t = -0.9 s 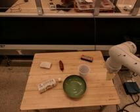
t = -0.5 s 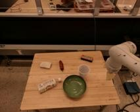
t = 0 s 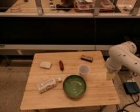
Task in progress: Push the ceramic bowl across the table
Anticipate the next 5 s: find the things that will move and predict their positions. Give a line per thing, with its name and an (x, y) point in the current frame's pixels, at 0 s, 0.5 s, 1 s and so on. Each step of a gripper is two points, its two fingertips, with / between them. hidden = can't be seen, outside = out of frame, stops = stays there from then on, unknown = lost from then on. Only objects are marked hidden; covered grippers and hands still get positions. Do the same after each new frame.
robot's right gripper: (107, 79)/(104, 66) (107, 79)/(104, 66) (107, 79)/(104, 66) (107, 79)/(104, 66) (107, 79)/(104, 66) (107, 79)/(104, 67) (105, 83)/(102, 70) (103, 86)/(102, 78) (98, 83)/(98, 82) (96, 83)/(96, 82) (92, 83)/(92, 82)

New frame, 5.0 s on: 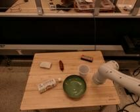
green ceramic bowl: (75, 87) (75, 87) (75, 87) (75, 87) (72, 86) (68, 85) (63, 85) (58, 84) (53, 84) (49, 85) (46, 85)
white plastic bottle: (48, 85) (48, 85) (48, 85) (48, 85) (48, 85) (47, 85) (47, 84) (43, 84) (38, 83) (35, 83) (32, 81)
robot's right gripper: (92, 83)/(92, 82) (92, 84)/(92, 84) (90, 86)/(90, 85) (88, 88)/(88, 87) (85, 88)/(85, 87) (81, 86)/(81, 85) (76, 85)/(76, 84) (71, 84)/(71, 84) (65, 83)/(65, 83) (61, 83)/(61, 82) (58, 83)/(58, 82)

